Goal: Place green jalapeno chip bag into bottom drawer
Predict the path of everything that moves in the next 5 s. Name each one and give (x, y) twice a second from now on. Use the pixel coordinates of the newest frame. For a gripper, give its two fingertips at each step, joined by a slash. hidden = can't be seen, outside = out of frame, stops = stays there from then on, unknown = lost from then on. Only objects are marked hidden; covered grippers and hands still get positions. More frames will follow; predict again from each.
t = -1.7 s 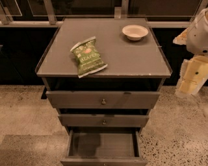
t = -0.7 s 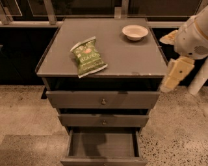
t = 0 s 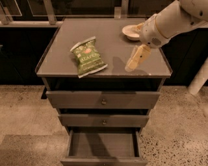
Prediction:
green jalapeno chip bag: (88, 57) (88, 57) (88, 57) (88, 57) (86, 57) (83, 57) (80, 56) (77, 55) stops
robot gripper: (128, 69)/(132, 29) (124, 72)/(128, 34) (116, 75)/(121, 41) (107, 80)/(111, 50) (98, 79)/(101, 52) (89, 76)/(91, 49) (84, 73)/(86, 49) (81, 70)/(84, 50) (81, 68)/(84, 51) (81, 65)/(84, 52) (81, 67)/(86, 53)

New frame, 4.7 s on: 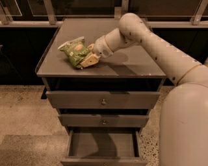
green jalapeno chip bag: (76, 53) (77, 54) (78, 56) (82, 62) (86, 67) (87, 71) (91, 88) (109, 101) (116, 106) (118, 108) (119, 114)
robot gripper: (81, 65)/(84, 52) (80, 68)/(86, 53) (80, 72)/(89, 55) (84, 79)/(94, 61) (88, 84)/(98, 66) (88, 89)/(98, 70) (90, 107)/(101, 89) (106, 119)/(118, 104) (112, 124)/(125, 111) (114, 126)/(127, 114) (115, 131)/(128, 120)

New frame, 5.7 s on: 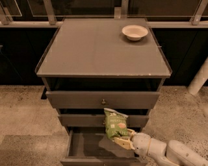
green jalapeno chip bag: (116, 125) (117, 127) (119, 130) (121, 133) (122, 135) (119, 136) (117, 138) (115, 139) stops
robot gripper: (113, 139)/(124, 130) (114, 140)/(125, 132) (115, 143)/(126, 135) (117, 145)/(127, 139) (118, 146)/(127, 140) (115, 146)/(124, 142) (112, 147)/(121, 143) (111, 147)/(120, 144) (110, 147)/(118, 144) (110, 145)/(118, 143) (110, 145)/(118, 143)

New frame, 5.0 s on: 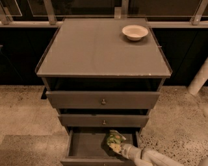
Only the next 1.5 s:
green jalapeno chip bag: (115, 139) (115, 139) (114, 139) (109, 144)

